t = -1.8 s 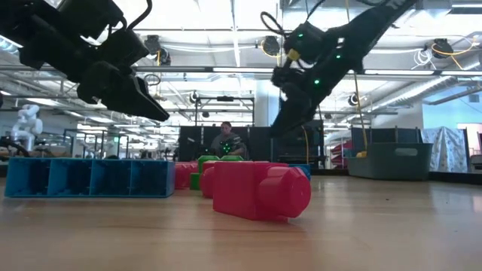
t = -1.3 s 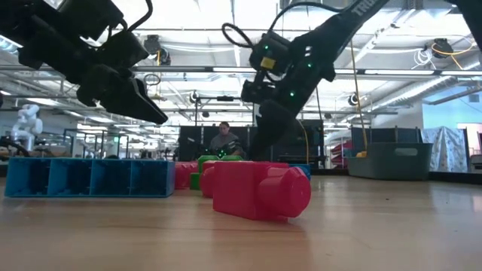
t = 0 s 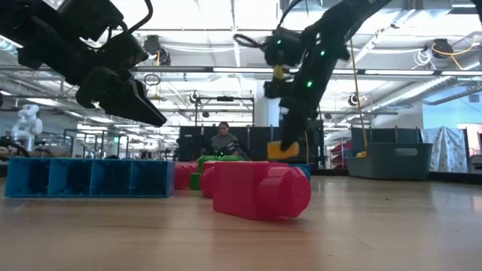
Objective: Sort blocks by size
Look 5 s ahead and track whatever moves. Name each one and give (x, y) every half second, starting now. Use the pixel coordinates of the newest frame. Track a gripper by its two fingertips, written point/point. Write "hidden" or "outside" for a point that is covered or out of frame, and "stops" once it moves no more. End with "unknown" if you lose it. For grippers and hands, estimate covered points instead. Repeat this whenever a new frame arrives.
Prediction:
yellow block: (282, 150) (317, 122) (353, 118) (370, 126) (375, 131) (383, 145) hidden hidden hidden hidden hidden
robot's left gripper: (166, 121)/(162, 123) (165, 122)/(161, 123) (166, 121)/(162, 123) (166, 121)/(162, 122) (168, 118)/(164, 119) (167, 119)/(164, 119) (167, 119)/(164, 119) (164, 117)/(160, 115) (172, 104)/(169, 100) (182, 91)/(180, 87) (187, 82)/(185, 80)
robot's right gripper: (283, 148)/(285, 146) (310, 109)/(315, 108) (356, 120)/(363, 119) (372, 132)/(381, 130) (375, 134)/(384, 132) (373, 136)/(384, 133) (343, 124)/(353, 126) (314, 99)/(320, 104) (302, 109)/(307, 115) (288, 118)/(287, 124) (292, 159)/(289, 159)

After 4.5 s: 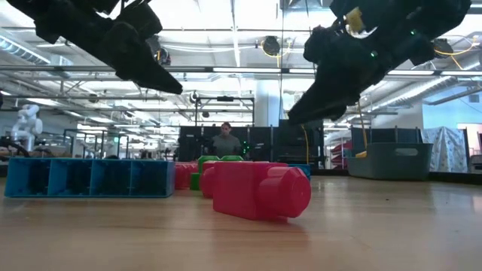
small blue block: (299, 175) (299, 175) (306, 176) (312, 176) (312, 140) (329, 118) (355, 121) (379, 124) (388, 125) hidden hidden
robot's left gripper: (182, 91)/(180, 87) (187, 82)/(185, 80) (187, 83)/(185, 81) (186, 84)/(185, 82) (186, 84)/(185, 82) (184, 88)/(182, 86) (182, 91)/(180, 90) (180, 94)/(178, 92) (178, 98)/(177, 96) (166, 112)/(165, 110) (132, 131)/(133, 128)
robot's right gripper: (288, 118)/(287, 124) (292, 159)/(289, 159) (288, 175)/(284, 174) (295, 180)/(291, 180) (295, 129)/(292, 135) (315, 116)/(322, 117) (338, 126)/(350, 124) (363, 129)/(380, 123) (369, 131)/(386, 124) (355, 126)/(376, 121) (303, 92)/(321, 100)

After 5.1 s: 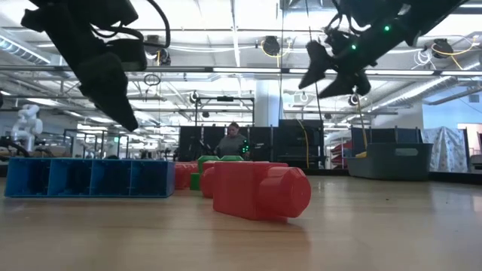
robot's left gripper: (134, 130)/(135, 128) (148, 142)/(141, 140) (157, 162)/(146, 165) (154, 177)/(145, 181) (155, 177)/(148, 179) (154, 177)/(148, 179) (157, 172)/(153, 173) (156, 156)/(154, 155) (151, 144)/(149, 143) (165, 121)/(161, 119) (165, 107)/(157, 103)
robot's right gripper: (297, 86)/(315, 95) (286, 75)/(302, 87) (285, 72)/(300, 84) (286, 74)/(300, 85) (286, 74)/(301, 86) (287, 77)/(302, 88) (287, 76)/(301, 87) (287, 76)/(301, 87) (282, 79)/(296, 90) (266, 101)/(267, 119) (252, 87)/(250, 114)

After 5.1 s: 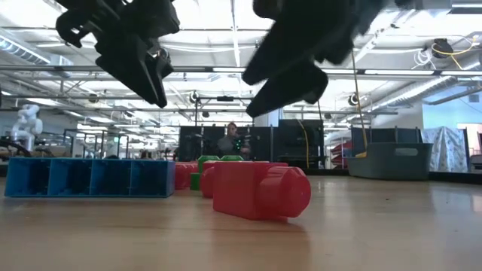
red one-stud block: (261, 191) (261, 191) (261, 191) (261, 191) (269, 183) (314, 127) (349, 99) (342, 81) (338, 83) (355, 107) (372, 132)
robot's left gripper: (163, 106)/(154, 102) (152, 112)/(142, 109) (151, 108)/(141, 106) (145, 107)/(134, 104) (146, 107)/(136, 105) (147, 108)/(136, 106) (147, 107)/(136, 105) (146, 108)/(135, 106) (140, 113)/(129, 111) (122, 139)/(111, 140) (122, 141)/(111, 142)
robot's right gripper: (240, 77)/(247, 109) (212, 87)/(257, 129) (222, 141)/(276, 167) (233, 175)/(284, 192) (251, 183)/(273, 190) (300, 125)/(314, 132) (348, 101)/(356, 101) (342, 82)/(348, 81) (333, 84)/(340, 83) (347, 97)/(354, 94) (368, 136)/(375, 133)

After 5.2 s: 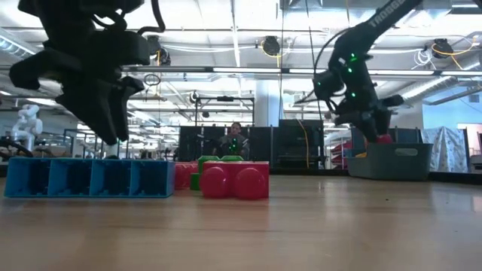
red two-stud block: hidden hidden hidden hidden hidden hidden hidden hidden hidden (188, 137) (178, 123)
robot's left gripper: (125, 141)/(115, 143) (131, 142)/(122, 144) (142, 137)/(134, 139) (158, 129)/(149, 129) (169, 124)/(163, 125) (169, 132)/(165, 133) (170, 131)/(163, 133) (182, 123)/(175, 124) (185, 120)/(178, 120) (184, 122)/(173, 122) (180, 125)/(168, 124)
robot's right gripper: (377, 147)/(385, 143) (373, 152)/(383, 147) (340, 119)/(352, 118) (305, 96)/(314, 100) (262, 100)/(271, 107) (239, 139)/(248, 140) (227, 177)/(237, 170) (226, 178)/(231, 175) (207, 159)/(213, 158) (196, 143)/(201, 142) (182, 125)/(189, 125)

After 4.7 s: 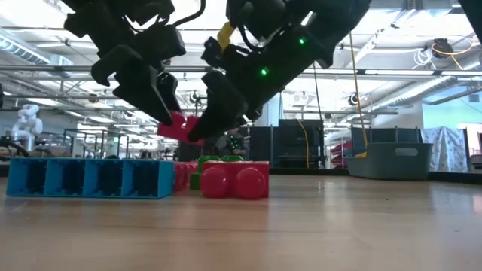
red two-stud block: (182, 129) (175, 119) (165, 119) (108, 97) (1, 66) hidden hidden hidden hidden hidden hidden
red rectangular block: hidden hidden hidden hidden hidden hidden hidden hidden hidden (156, 162) (155, 131)
robot's left gripper: (183, 124)/(169, 123) (178, 125)/(169, 124) (163, 124)/(158, 123) (104, 103)/(99, 100) outside outside outside outside outside (18, 69)/outside (94, 64)/(80, 58)
robot's right gripper: (189, 135)/(196, 134) (182, 125)/(189, 125) (181, 109)/(192, 112) (197, 99)/(209, 99) (179, 111)/(188, 113) (163, 153)/(169, 149) (154, 151)/(159, 148) (154, 153)/(159, 150) (157, 168)/(161, 163) (160, 172)/(163, 168) (162, 146)/(166, 145)

